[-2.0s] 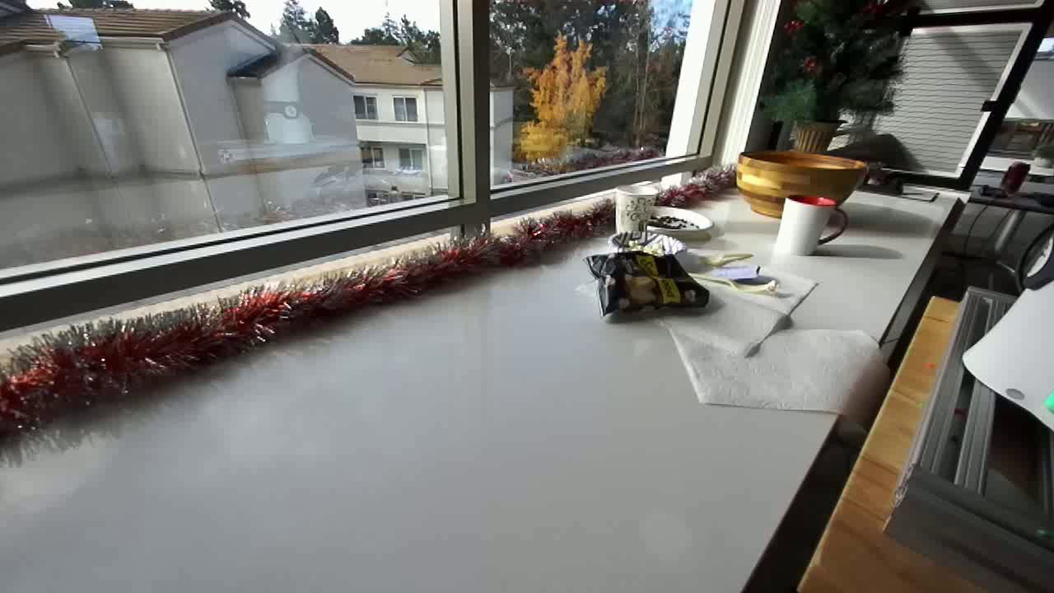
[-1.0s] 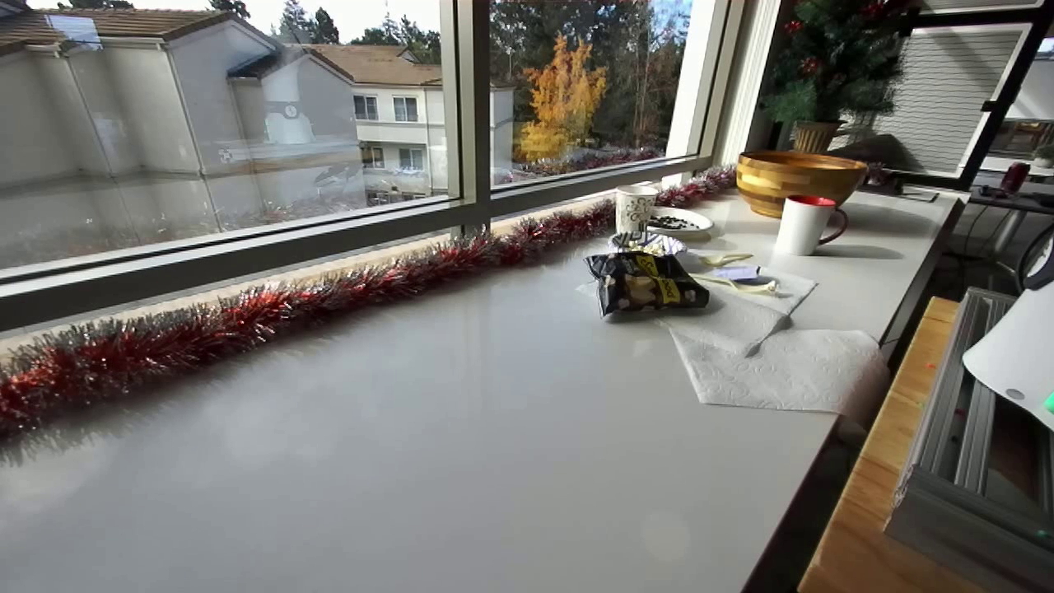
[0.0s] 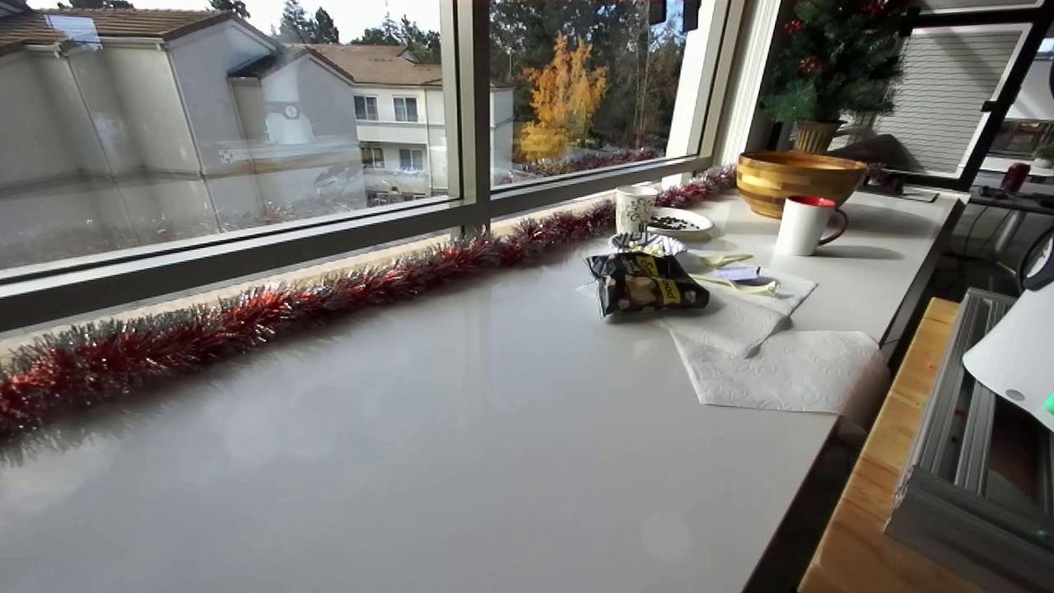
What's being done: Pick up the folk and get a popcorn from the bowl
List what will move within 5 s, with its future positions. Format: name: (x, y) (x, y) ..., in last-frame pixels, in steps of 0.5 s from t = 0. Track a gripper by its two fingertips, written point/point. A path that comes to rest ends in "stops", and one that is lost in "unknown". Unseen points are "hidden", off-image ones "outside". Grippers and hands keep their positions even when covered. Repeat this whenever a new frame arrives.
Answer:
gripper: (691, 31)/(660, 26) (685, 81)/(656, 77) (693, 92)/(667, 100) (743, 155)/(723, 164) (754, 196)/(742, 204) (742, 237)/(732, 247) (717, 263)/(712, 270) (716, 273)/(712, 279) (716, 276)/(712, 282) (714, 274)/(710, 279) (727, 271)/(721, 276)

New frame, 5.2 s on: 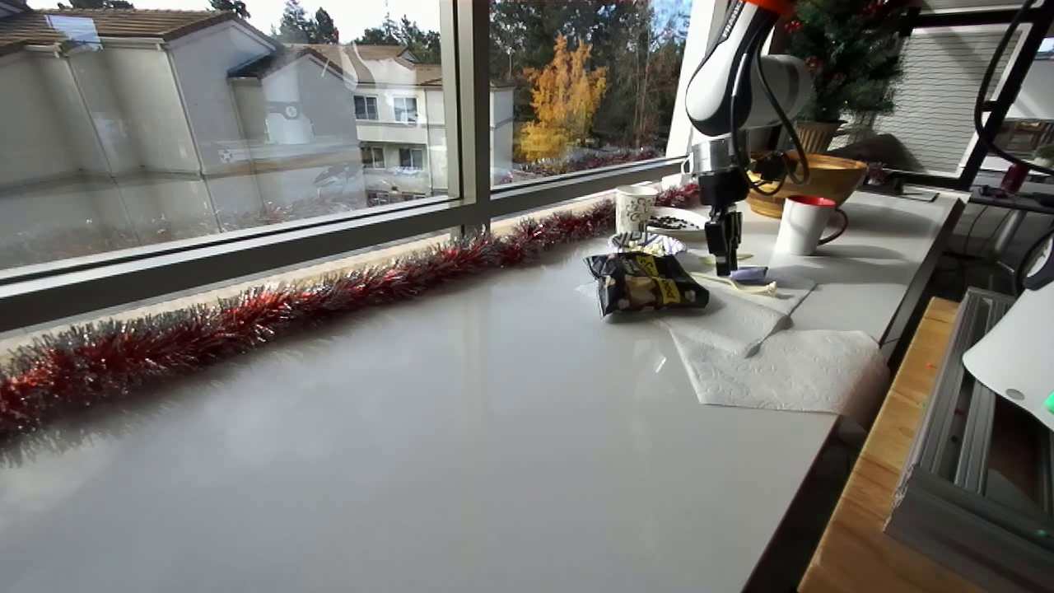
cream plastic fork: (738, 285) (738, 285) (738, 285) (738, 286) (746, 286) (748, 277) (735, 261) (722, 244) (721, 240) (723, 244) (716, 248)
gripper: (731, 269)/(725, 274) (717, 271)/(709, 276) (710, 273)/(703, 277) (716, 279)/(710, 282) (723, 282)/(721, 283) (731, 274)/(728, 275) (715, 251)/(711, 252) (711, 233)/(706, 233) (711, 225)/(706, 224) (720, 234)/(715, 233) (716, 237)/(710, 236)

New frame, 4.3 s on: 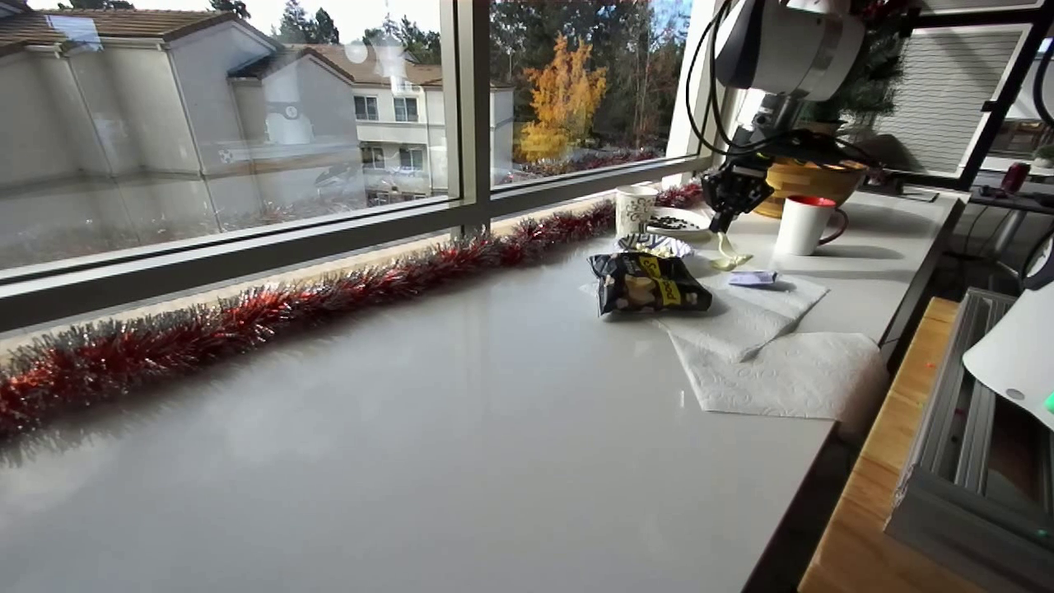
cream plastic fork: (725, 242) (718, 247) (712, 251) (705, 249) (700, 243) (701, 216) (680, 174) (675, 156) (672, 149) (656, 146) (639, 165)
gripper: (720, 231)/(715, 230) (717, 236)/(712, 235) (711, 241)/(706, 241) (704, 240)/(698, 239) (700, 232)/(695, 231) (703, 207)/(697, 206) (677, 162)/(672, 162) (675, 145)/(670, 145) (676, 143)/(671, 144) (655, 134)/(650, 134) (634, 166)/(630, 167)

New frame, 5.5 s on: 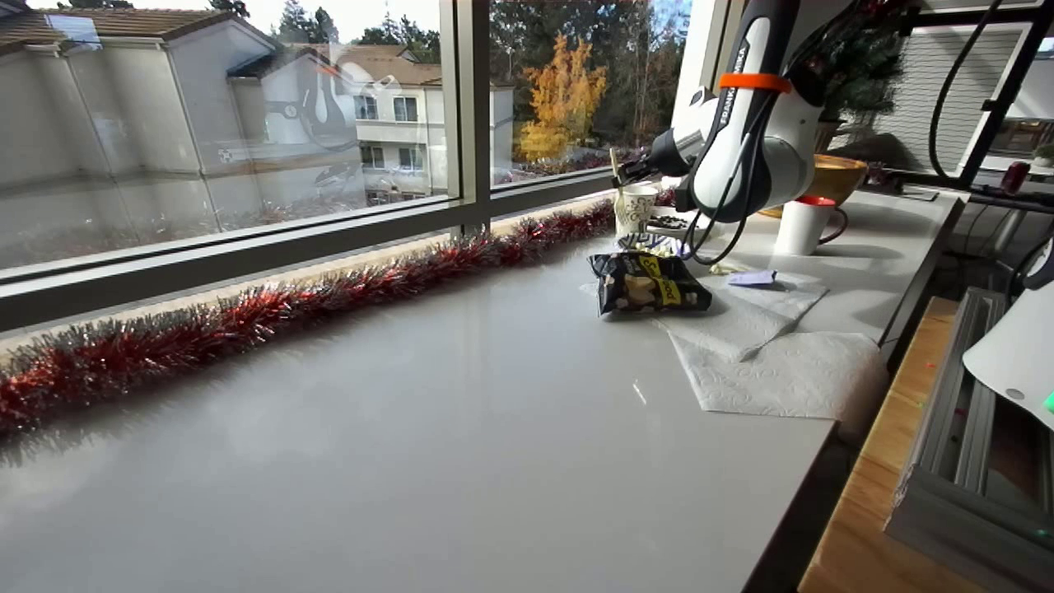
cream plastic fork: (622, 189) (626, 208) (632, 219) (633, 214) (636, 213) (638, 214) (634, 212) (631, 210) (630, 212) (632, 218) (633, 225)
gripper: (617, 183)/(613, 184) (624, 202)/(620, 203) (634, 212)/(630, 214) (630, 202)/(626, 203) (636, 206)/(633, 208) (641, 210)/(637, 211) (633, 215)/(629, 216) (629, 212)/(625, 213) (625, 201)/(622, 202) (629, 212)/(625, 213) (630, 217)/(627, 218)

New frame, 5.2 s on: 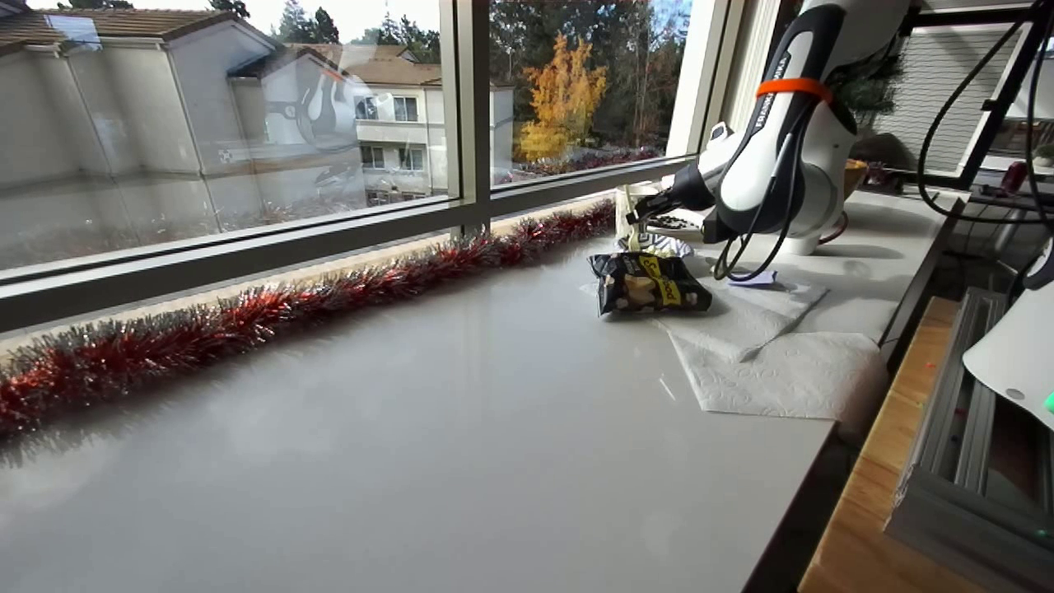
gripper: (632, 219)/(628, 220) (636, 223)/(633, 224) (636, 222)/(632, 223) (631, 203)/(627, 204) (645, 183)/(642, 184) (645, 197)/(641, 198) (645, 208)/(641, 210) stops

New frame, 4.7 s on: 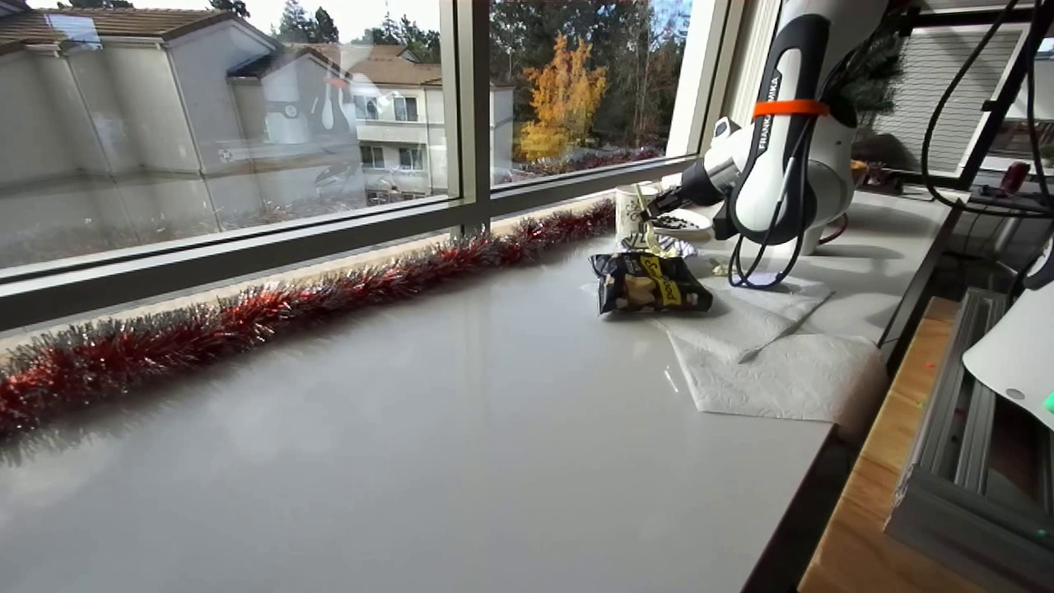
cream plastic fork: (646, 226) (637, 222) (634, 213) stops
gripper: (646, 216)/(642, 218) (635, 212)/(632, 213) (631, 204)/(628, 205) (625, 197)/(622, 199) (630, 201)/(626, 202) (630, 209)/(627, 210) (628, 208)/(625, 209) (629, 212)/(625, 214) (626, 208)/(623, 209) stops

